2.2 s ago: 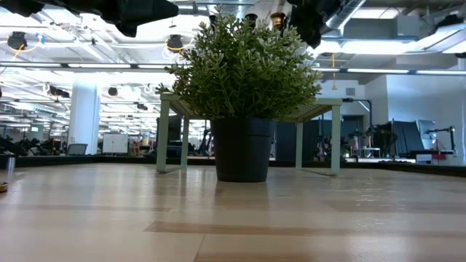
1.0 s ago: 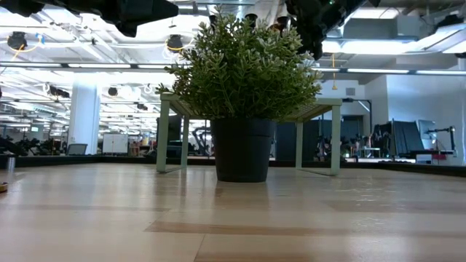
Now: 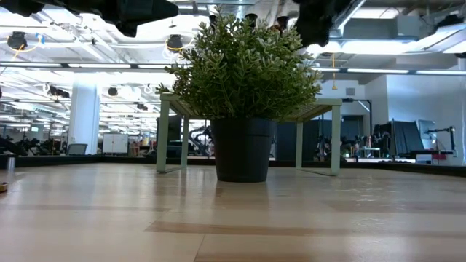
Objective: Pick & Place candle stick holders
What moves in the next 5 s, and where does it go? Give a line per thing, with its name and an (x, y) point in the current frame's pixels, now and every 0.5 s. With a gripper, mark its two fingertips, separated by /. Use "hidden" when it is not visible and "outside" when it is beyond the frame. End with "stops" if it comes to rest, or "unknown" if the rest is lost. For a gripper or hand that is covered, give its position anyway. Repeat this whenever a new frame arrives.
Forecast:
robot's left gripper: (177, 8)/(177, 7) (176, 6)/(176, 6) outside outside outside outside outside outside outside outside outside
robot's right gripper: (282, 48)/(283, 52) (325, 11)/(324, 13) (320, 15)/(320, 15) (307, 4)/(307, 4) (302, 9)/(302, 10) (300, 6)/(300, 6) stops

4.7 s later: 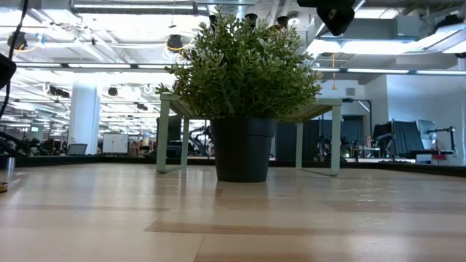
gold candlestick holder: (1, 186) (1, 186) (1, 186) hidden hidden hidden hidden (215, 44) (224, 58) (226, 63) (226, 64)
robot's left gripper: outside outside outside outside outside outside outside (224, 34)/(224, 33) (238, 58)/(239, 58) (237, 57)/(238, 56) (238, 62)/(238, 61)
robot's right gripper: (299, 3)/(299, 3) (299, 3)/(299, 3) (299, 3)/(299, 3) (299, 3)/(299, 3) (304, 10)/(304, 10) (312, 8)/(312, 8) (321, 16)/(321, 16) outside outside stops

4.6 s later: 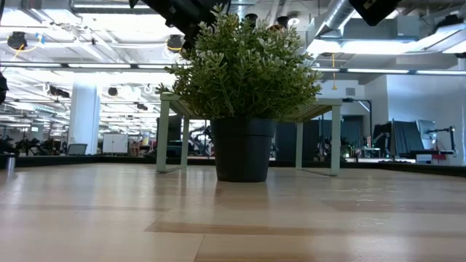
robot's left gripper: (236, 57)/(237, 56) (238, 64)/(238, 64) (237, 65)/(238, 64) (237, 64)/(238, 64) (237, 64)/(239, 63) (235, 60)/(240, 56) (228, 43)/(233, 37) (216, 21)/(220, 13) (211, 1)/(211, 0) (195, 2)/(195, 1) (185, 0)/(185, 0)

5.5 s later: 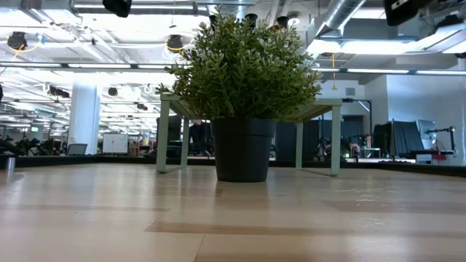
robot's left gripper: outside (128, 12)/(127, 12) (127, 16)/(127, 15) (128, 13)/(127, 12) outside outside outside (83, 7)/(82, 6) (100, 48)/(99, 48) (109, 68)/(108, 67) (109, 66)/(108, 66)
robot's right gripper: outside outside outside outside outside outside outside outside (413, 35)/(413, 35) (413, 46)/(413, 46) (413, 47)/(413, 47)

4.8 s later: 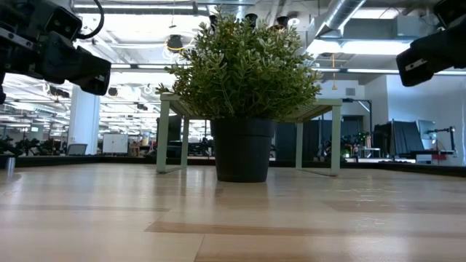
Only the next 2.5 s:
robot's left gripper: (109, 67)/(108, 66) (110, 64)/(109, 64) (109, 37)/(108, 37) stops

